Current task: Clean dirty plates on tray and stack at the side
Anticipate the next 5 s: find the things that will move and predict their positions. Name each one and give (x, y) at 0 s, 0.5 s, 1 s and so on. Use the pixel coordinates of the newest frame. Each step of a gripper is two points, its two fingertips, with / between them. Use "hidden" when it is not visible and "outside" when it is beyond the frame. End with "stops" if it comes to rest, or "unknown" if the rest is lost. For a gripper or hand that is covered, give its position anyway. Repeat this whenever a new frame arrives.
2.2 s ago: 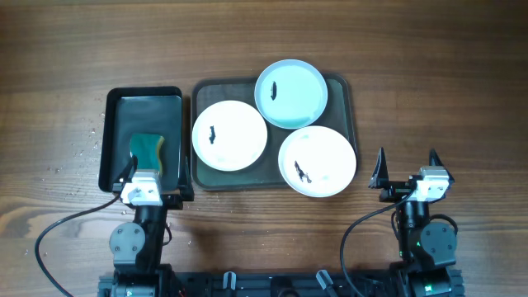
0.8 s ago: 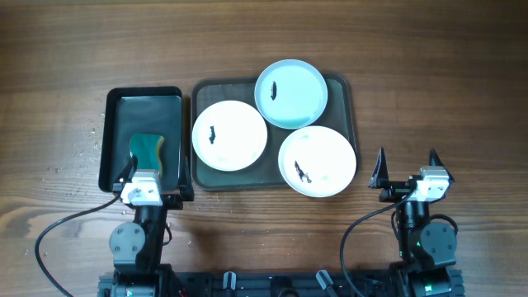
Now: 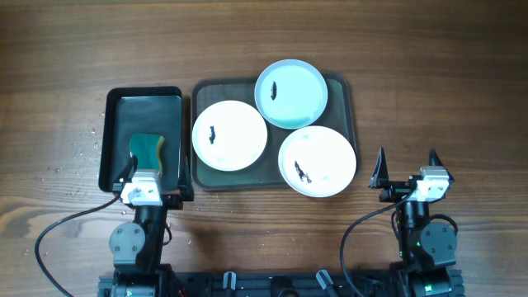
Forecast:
robot's left gripper: (136, 157)/(182, 158) (136, 157)/(182, 158) (136, 157)/(182, 158) (136, 157)/(182, 158) (138, 154)/(184, 157) (111, 143)/(164, 144) (121, 125)/(171, 118) (144, 141)/(160, 135) (128, 144)/(157, 128) (124, 145)/(153, 127) (123, 146)/(153, 127)
robot's right gripper: (383, 149)/(430, 150) (383, 149)/(430, 151) (383, 149)/(430, 151) (383, 149)/(430, 150) (381, 147)/(429, 146) (383, 130)/(436, 121) (337, 98)/(378, 89) (289, 116)/(314, 115) (253, 131)/(285, 127) (253, 123)/(284, 120) (257, 119)/(276, 118)

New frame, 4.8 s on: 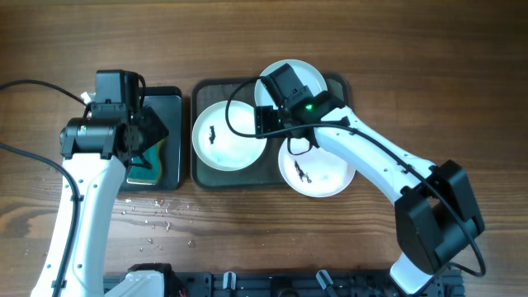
robot's left gripper: (123, 146)/(153, 127) (123, 146)/(153, 127) (124, 146)/(152, 128) (124, 146)/(152, 129) (126, 145)/(150, 131) (131, 151)/(153, 137) (134, 149)/(155, 140) (140, 155)/(161, 150) (139, 153)/(160, 148) (133, 154)/(155, 149) (142, 158)/(150, 156)
robot's right gripper: (257, 124)/(282, 122) (257, 120)/(274, 119) (263, 129)/(271, 129) (260, 134)/(265, 133) stops

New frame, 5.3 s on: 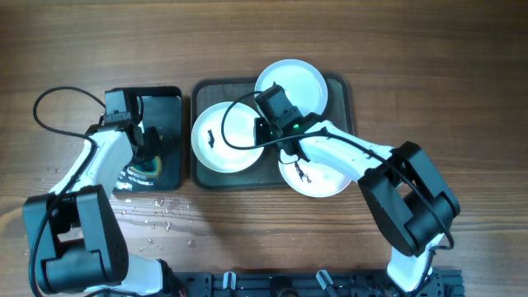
green and yellow sponge: (145, 158) (151, 141) (157, 143) (157, 145) (157, 146) (156, 148) (156, 149) (157, 150) (157, 150) (158, 150) (154, 142)
robot's left gripper: (145, 151)/(145, 151) (149, 136)/(149, 136) (156, 140)/(156, 140) (148, 143)/(158, 139) (148, 143)/(159, 139) (138, 140)/(163, 134) (144, 144)/(168, 140) (147, 146)/(167, 143) (147, 147)/(168, 143) (157, 149)/(161, 148) (143, 123)/(143, 123)

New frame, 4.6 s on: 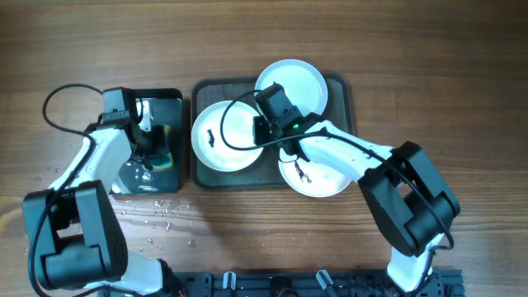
green and yellow sponge: (158, 149) (153, 139) (148, 128) (147, 126) (147, 129) (146, 136) (145, 138) (138, 114) (157, 94) (205, 118) (218, 132)
robot's left gripper: (157, 148)/(159, 148) (143, 123)/(144, 123) (144, 124)/(144, 124) (145, 128)/(145, 127) (145, 128)/(145, 128) (144, 138)/(144, 138) (140, 143)/(140, 143) (132, 118)/(132, 118) (150, 95)/(150, 95) (209, 116)/(209, 116) (219, 129)/(219, 129)

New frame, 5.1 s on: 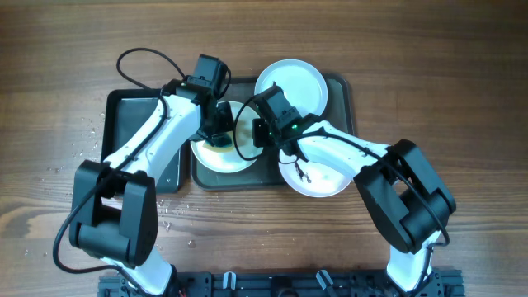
green and yellow sponge: (219, 134) (207, 134) (210, 137) (213, 140) (221, 139) (228, 139) (228, 138) (221, 138) (216, 140) (214, 144) (216, 144)
robot's left gripper: (219, 130)/(219, 130) (208, 130)/(208, 130) (210, 139)/(210, 139) (214, 141)/(214, 141) (225, 139)/(225, 139) (234, 140)/(234, 140) (233, 142)/(233, 142) (226, 128)/(226, 128) (218, 139)/(218, 139) (216, 145)/(216, 145) (219, 145)/(219, 145)

